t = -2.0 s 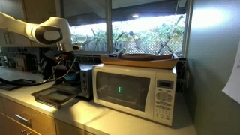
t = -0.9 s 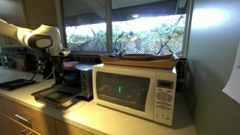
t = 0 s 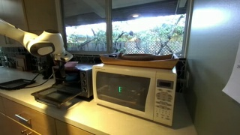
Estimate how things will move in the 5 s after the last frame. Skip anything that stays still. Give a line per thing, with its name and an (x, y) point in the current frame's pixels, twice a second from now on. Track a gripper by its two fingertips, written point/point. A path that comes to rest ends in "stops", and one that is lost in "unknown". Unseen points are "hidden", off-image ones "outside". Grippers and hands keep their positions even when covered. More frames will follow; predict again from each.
blue bowl: (71, 77) (71, 77) (71, 77) (71, 77) (71, 77) (68, 76) (60, 77) (51, 71) (55, 63) (60, 58) (68, 59)
gripper: (65, 78)/(63, 71) (65, 81)/(66, 73) (65, 83)/(66, 74) (65, 86)/(67, 78) (68, 83)/(68, 80) (69, 80)/(69, 79) (61, 84)/(61, 83) (51, 73)/(51, 73) (54, 62)/(54, 62) (64, 60)/(64, 60) (71, 61)/(71, 61)

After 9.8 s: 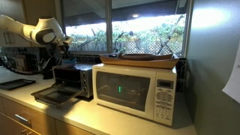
blue bowl: (69, 62) (69, 63) (69, 63) (68, 62) (67, 61) (65, 64) (65, 64) (64, 63) (63, 61) (66, 59) (70, 61)
pink bowl: (69, 65) (69, 65) (69, 65) (68, 64) (67, 64) (65, 65) (65, 66) (64, 64) (63, 62) (66, 61) (70, 63)
gripper: (72, 60)/(72, 60) (72, 62)/(72, 61) (71, 65)/(69, 61) (70, 64)/(70, 63) (69, 64)/(69, 63) (67, 63)/(66, 62) (68, 67)/(65, 64) (67, 65)/(67, 64) (66, 60)/(66, 60) (70, 57)/(69, 57) (74, 59)/(74, 59)

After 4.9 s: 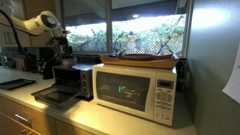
blue bowl: (70, 61) (72, 62) (74, 63) (73, 63) (72, 62) (70, 58) (73, 58) (77, 59) stops
pink bowl: (70, 63) (72, 64) (74, 65) (73, 65) (72, 63) (70, 59) (72, 59) (76, 60) stops
gripper: (73, 58)/(73, 58) (78, 61)/(77, 61) (77, 64)/(75, 62) (76, 66)/(75, 65) (74, 62)/(74, 62) (72, 55)/(72, 55) (74, 54)/(74, 54) (78, 53)/(78, 53) (79, 54)/(79, 55) (78, 54)/(78, 55) (76, 54)/(76, 56)

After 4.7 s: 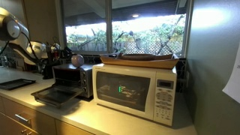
gripper: (77, 54)/(77, 55) (75, 54)/(75, 57) (74, 54)/(74, 62) (75, 54)/(75, 58) (75, 56)/(74, 63) (74, 57)/(72, 65) (72, 59)/(68, 65) (75, 56)/(70, 59) (75, 57)/(71, 60) (80, 59)/(77, 60) (79, 64)/(79, 61)

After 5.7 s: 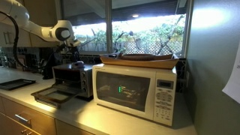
gripper: (78, 65)/(79, 61) (75, 66)/(77, 62) (73, 66)/(75, 62) (75, 65)/(76, 60) (75, 64)/(75, 57) (73, 67)/(71, 58) (72, 71)/(70, 62) (72, 70)/(71, 60) (73, 70)/(72, 60) (71, 71)/(71, 61) (71, 72)/(72, 62)

